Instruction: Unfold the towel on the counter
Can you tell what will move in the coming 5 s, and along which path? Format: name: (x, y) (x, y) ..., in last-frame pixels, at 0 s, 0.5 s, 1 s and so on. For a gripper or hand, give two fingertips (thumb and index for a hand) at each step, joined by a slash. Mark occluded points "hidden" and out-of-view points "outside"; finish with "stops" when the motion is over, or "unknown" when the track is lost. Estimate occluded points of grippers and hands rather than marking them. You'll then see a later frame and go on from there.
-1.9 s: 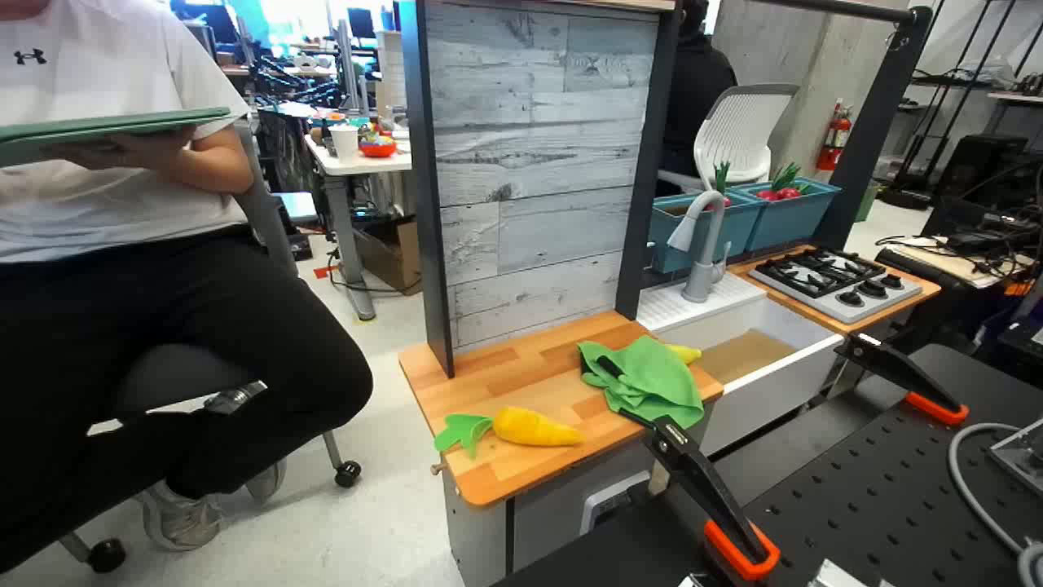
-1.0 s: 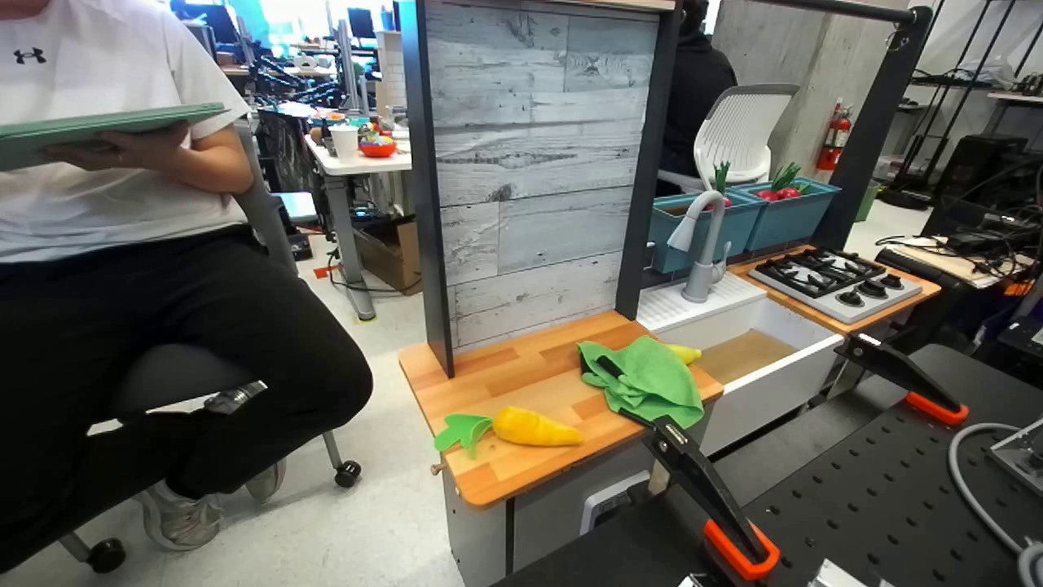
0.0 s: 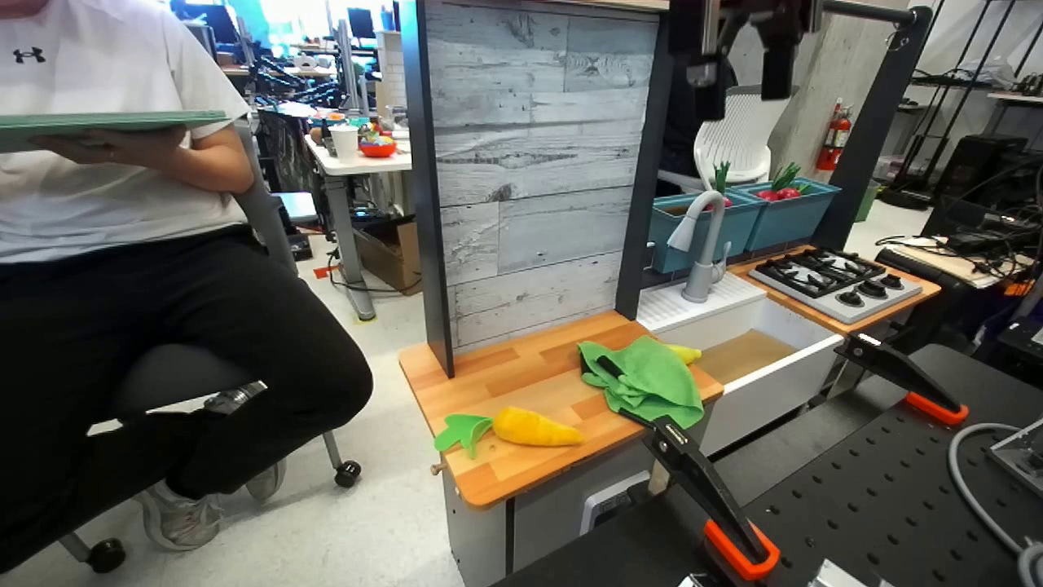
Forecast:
human hand: (90, 134)/(29, 140) (91, 134)/(32, 143) (91, 134)/(33, 146) (84, 137)/(27, 152) (62, 140)/(7, 157) (39, 134)/(7, 147) stops
gripper: (775, 98)/(715, 119) (716, 214)/(661, 235) (692, 265)/(640, 287) (694, 276)/(642, 299) (672, 311)/(620, 333) (641, 341)/(590, 364) (631, 350)/(581, 372) (628, 356)/(585, 375) (619, 368)/(604, 375) (617, 372)/(610, 375) (632, 367)/(597, 382)

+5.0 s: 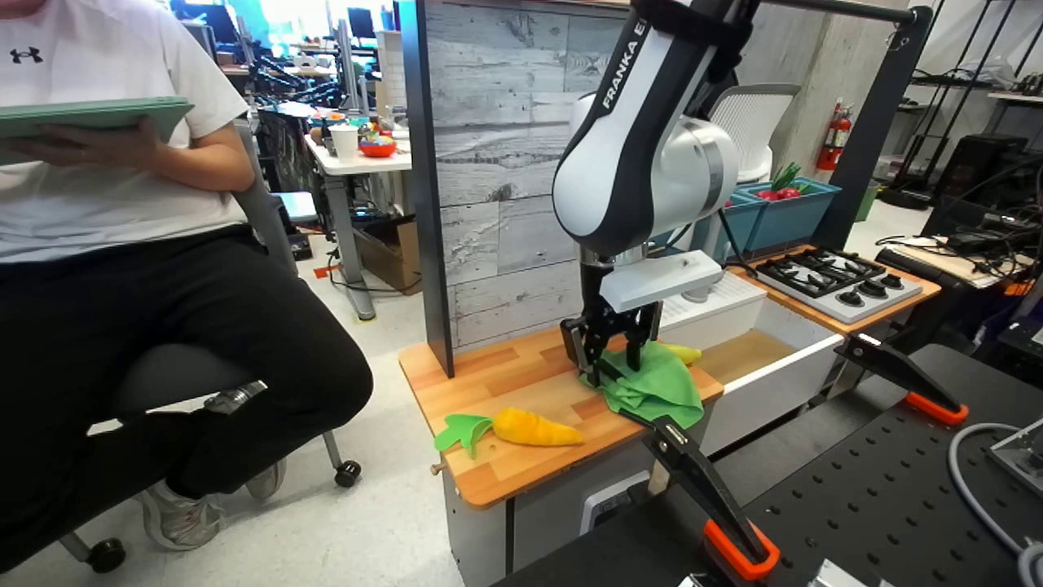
green towel: (644, 382) (644, 382) (644, 382) (625, 376) (591, 367) (548, 351) (537, 336) (563, 356) (589, 375) (606, 390) (618, 401)
yellow toy banana: (670, 352) (670, 352) (670, 352) (653, 349) (634, 346) stops
human hand: (41, 127)/(7, 143) (41, 132)/(8, 148) (67, 132)/(27, 148) (75, 132)/(33, 149) (70, 135)/(27, 152) (66, 132)/(24, 148) (62, 130)/(22, 148) (57, 130)/(19, 148) (52, 129)/(16, 148) stops
gripper: (632, 367)/(597, 382) (622, 374)/(609, 380) (617, 377)/(615, 377) (607, 353)/(605, 353) (571, 307)/(569, 308) (536, 275)/(534, 276) (536, 229)/(533, 229) (590, 264)/(588, 264) (657, 323)/(655, 324) (704, 372)/(701, 373) (726, 388)/(705, 396)

